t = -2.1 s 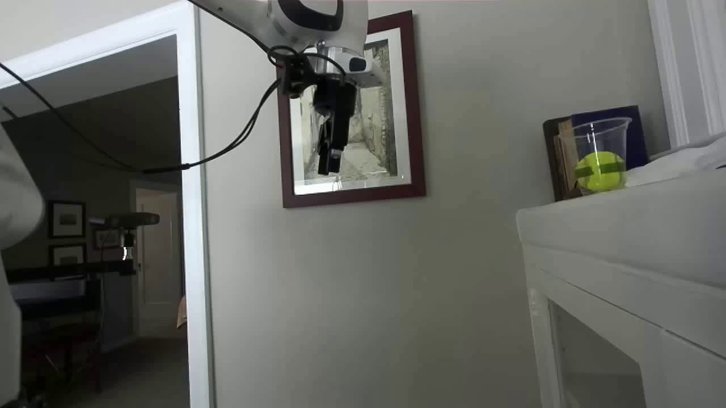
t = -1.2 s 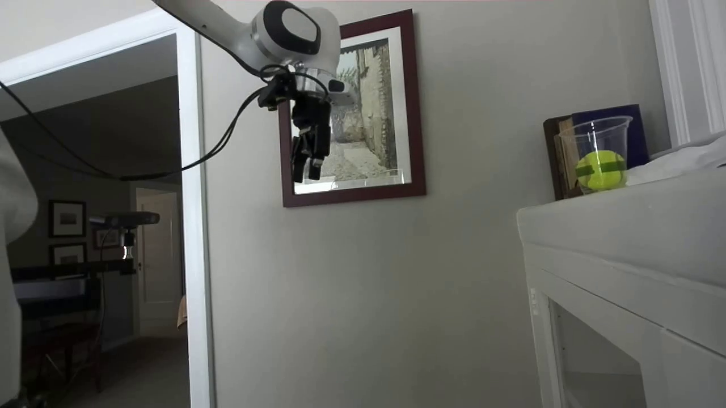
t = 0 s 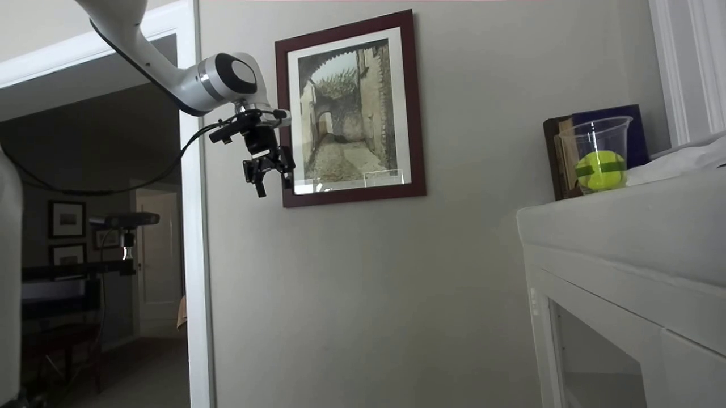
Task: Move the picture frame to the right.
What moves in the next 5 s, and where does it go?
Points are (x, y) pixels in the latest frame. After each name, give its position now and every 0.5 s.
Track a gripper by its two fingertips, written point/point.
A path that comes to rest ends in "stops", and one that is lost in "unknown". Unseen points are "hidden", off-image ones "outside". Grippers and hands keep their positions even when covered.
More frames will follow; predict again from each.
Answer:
gripper: (289, 188)/(265, 195) (294, 191)/(272, 194) (284, 208)/(262, 206) (285, 204)/(262, 202) (286, 203)/(264, 201) (287, 207)/(267, 202) stops

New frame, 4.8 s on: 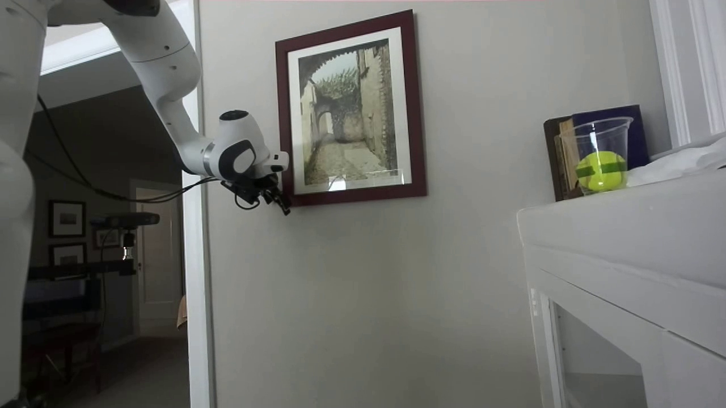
gripper: (287, 212)/(270, 202) (287, 212)/(271, 202) (288, 208)/(271, 198) (293, 207)/(276, 197) (293, 206)/(276, 195) (294, 208)/(278, 197) (294, 211)/(279, 198) (299, 211)/(283, 198) (303, 213)/(287, 199) (299, 214)/(282, 200) (291, 214)/(274, 199)

